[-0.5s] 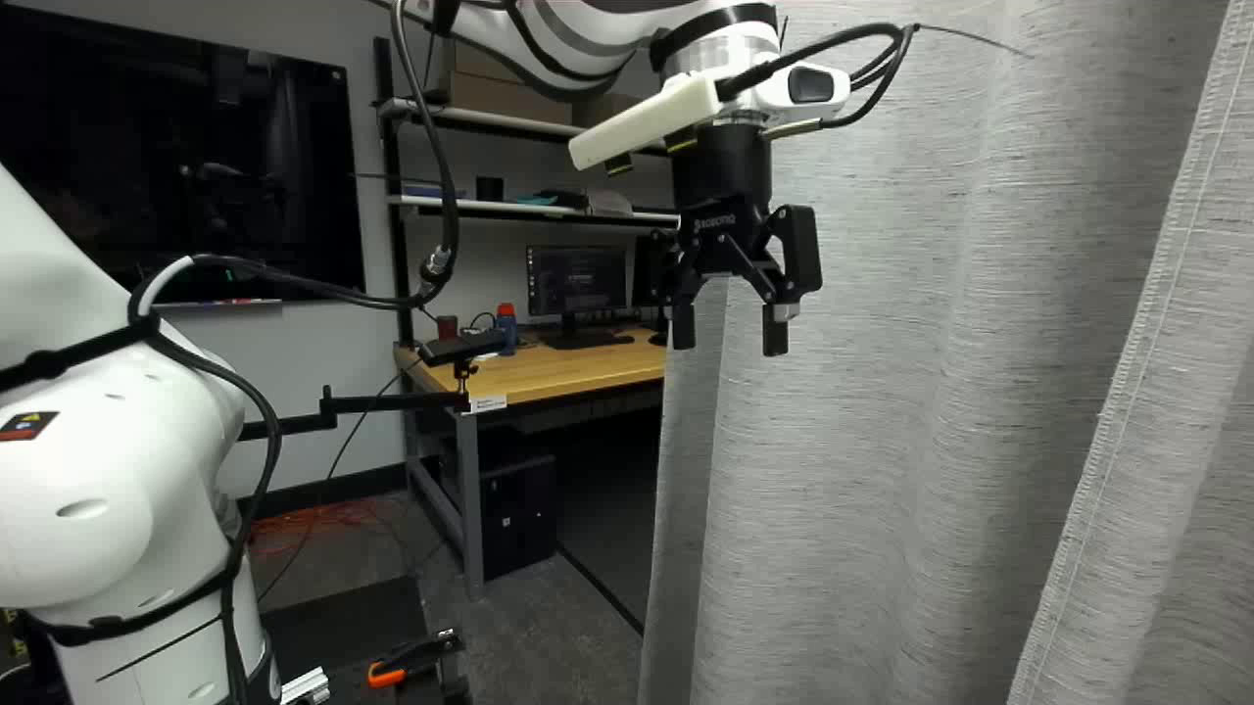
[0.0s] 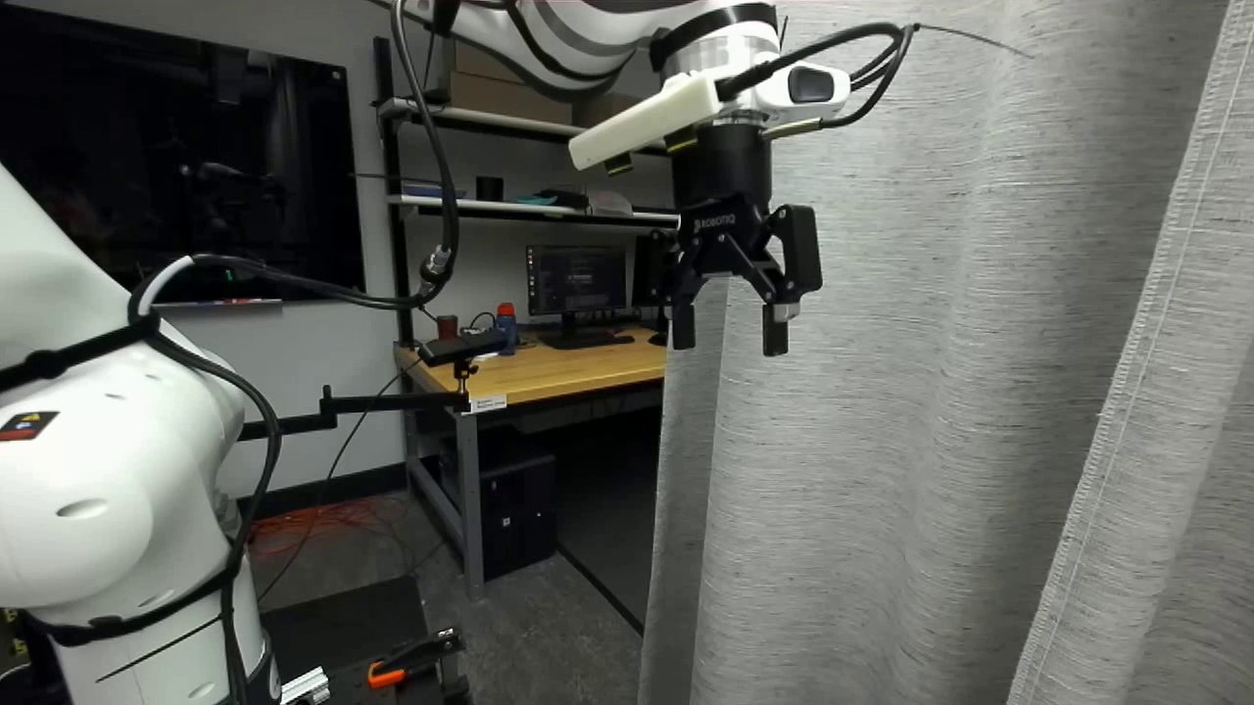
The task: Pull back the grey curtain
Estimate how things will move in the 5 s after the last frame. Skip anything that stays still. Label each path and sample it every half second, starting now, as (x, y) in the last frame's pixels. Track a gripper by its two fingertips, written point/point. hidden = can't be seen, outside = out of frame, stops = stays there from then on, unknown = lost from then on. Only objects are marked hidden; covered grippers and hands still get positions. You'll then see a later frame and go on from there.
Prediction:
grey curtain: (964, 356) (964, 356) (964, 356) (964, 356) (964, 356) (966, 356) (969, 356) (976, 357) (993, 359) (1037, 369) (1135, 403)
black two-finger gripper: (684, 347)/(776, 352) (680, 346)/(771, 350) (676, 345)/(766, 347) (630, 330)/(709, 334) (620, 320)/(688, 323) (654, 327)/(713, 315) (687, 329)/(741, 311) (712, 327)/(762, 309) (761, 328)/(807, 312) (866, 344)/(917, 328) (1110, 379)/(1180, 360)

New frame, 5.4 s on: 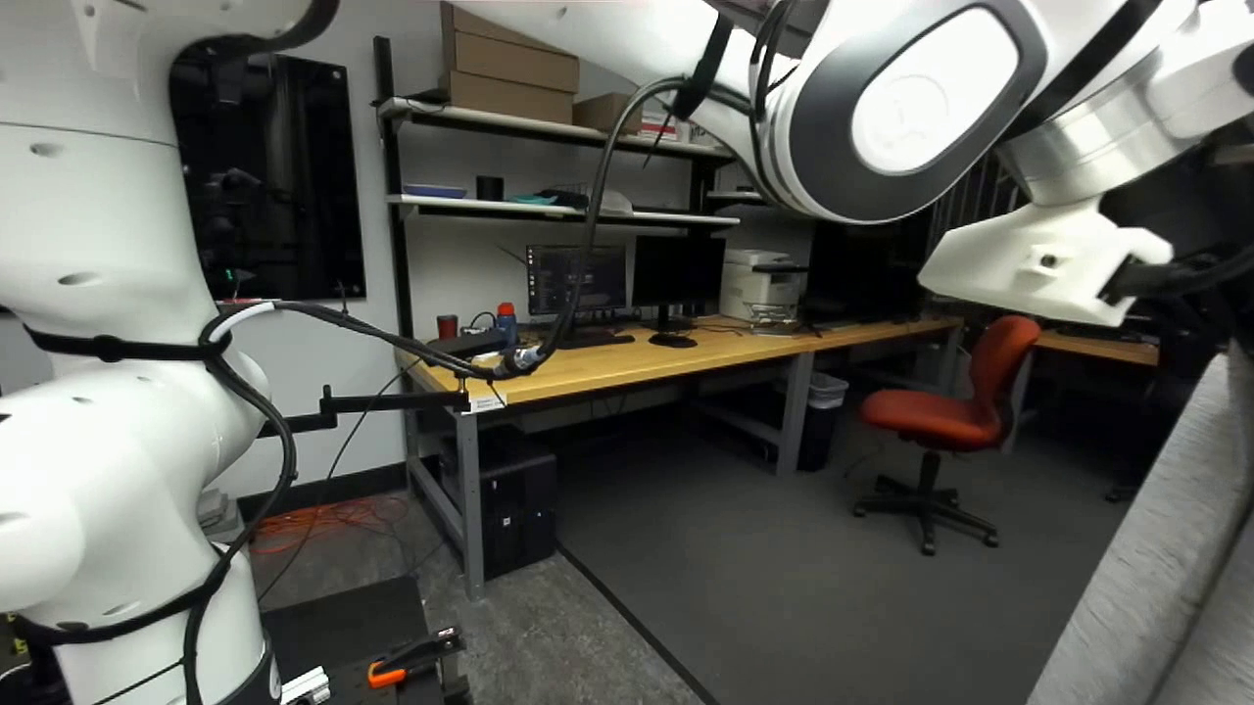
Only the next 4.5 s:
grey curtain: (1183, 548) hidden (1240, 636) (1221, 526) (1202, 416) (1175, 399) (1148, 395) (1121, 392) (1110, 385) (1109, 384)

